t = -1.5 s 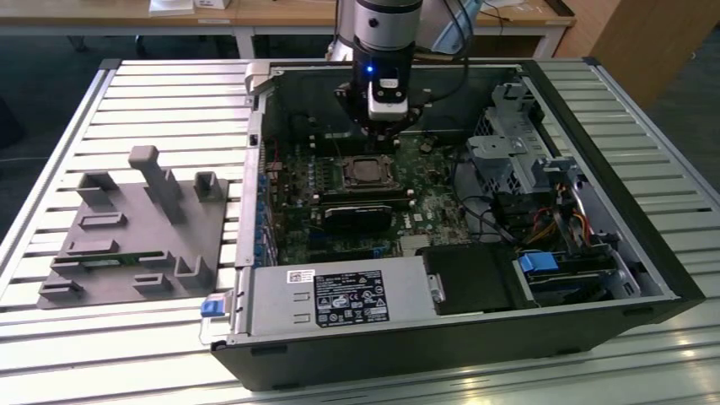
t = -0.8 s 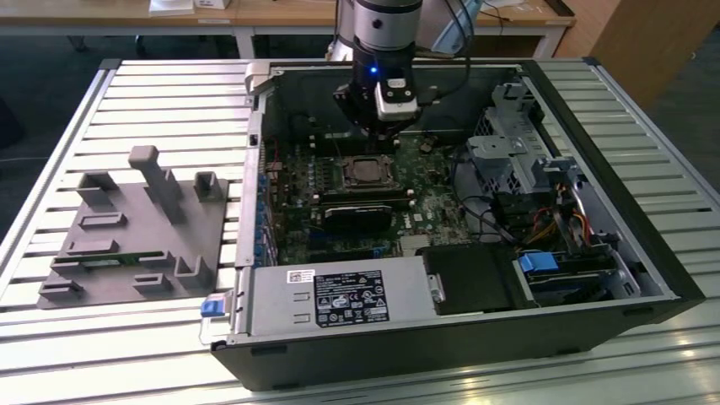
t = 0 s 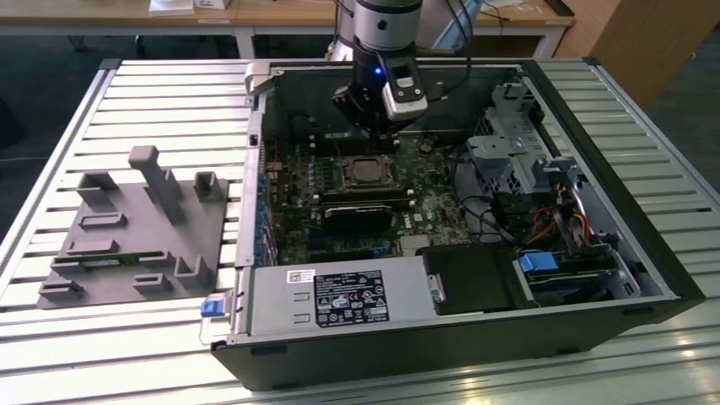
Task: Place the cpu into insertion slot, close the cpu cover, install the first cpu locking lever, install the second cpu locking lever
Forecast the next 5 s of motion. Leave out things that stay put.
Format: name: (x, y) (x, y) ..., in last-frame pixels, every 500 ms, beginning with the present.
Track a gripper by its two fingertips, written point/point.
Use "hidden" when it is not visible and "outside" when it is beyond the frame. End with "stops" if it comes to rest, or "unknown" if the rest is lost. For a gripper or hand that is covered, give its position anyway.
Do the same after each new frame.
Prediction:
gripper: (379, 169)/(379, 168) (379, 168)/(379, 168) (379, 168)/(379, 168) (379, 168)/(379, 168) (379, 167)/(379, 167) (378, 167)/(378, 167) (377, 167)/(376, 167) (374, 167)/(373, 167) (369, 167)/(369, 167) (364, 168)/(364, 168) (362, 168)/(362, 168)

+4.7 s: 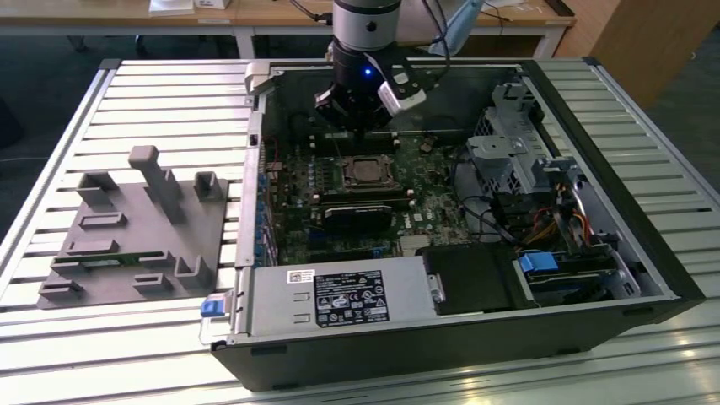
gripper: (363, 168)/(363, 168) (361, 168)/(361, 168) (357, 169)/(357, 169) (354, 169)/(354, 169) (351, 169)/(351, 169) (350, 169)/(350, 169) (349, 169)/(348, 169) (345, 169)/(345, 169) (341, 170)/(341, 170) (336, 170)/(335, 170) (332, 169)/(332, 169)

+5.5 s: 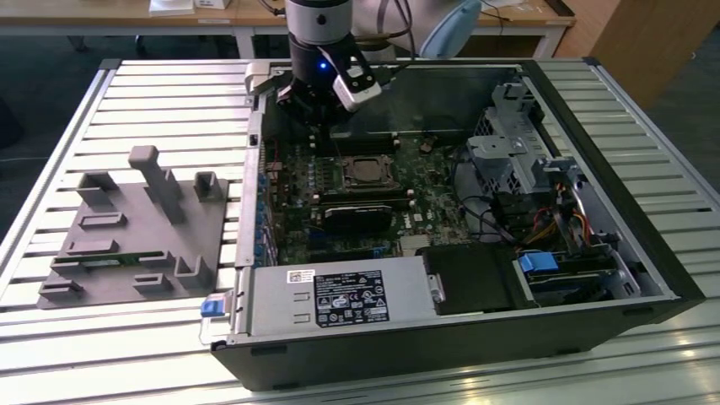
metal cpu locking lever: (338, 147) (338, 147) (338, 147) (340, 147) (341, 146) (343, 146) (347, 146) (360, 149) stops
gripper: (330, 166)/(330, 166) (329, 162)/(329, 162) (329, 160)/(329, 160) (329, 159)/(329, 159) (332, 158)/(332, 158) (339, 157)/(339, 157) (348, 156)/(348, 156) (353, 156)/(353, 156) (353, 156)/(353, 156) (357, 157)/(357, 157) (361, 158)/(360, 158)

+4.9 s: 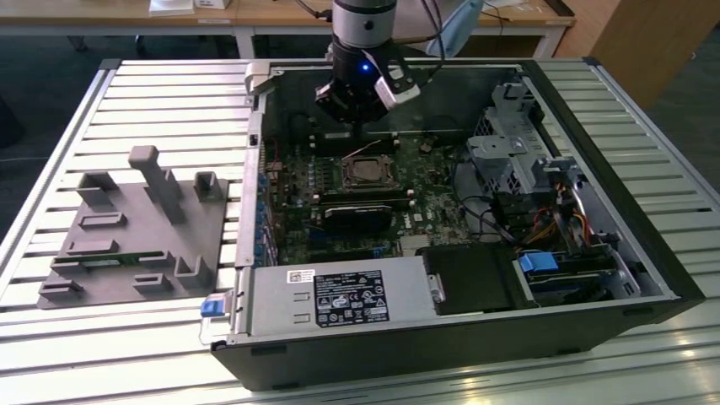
gripper: (361, 157)/(360, 157) (362, 159)/(361, 159) (365, 159)/(364, 159) (367, 159)/(367, 160) (369, 159)/(368, 159) (370, 160)/(370, 160) stops

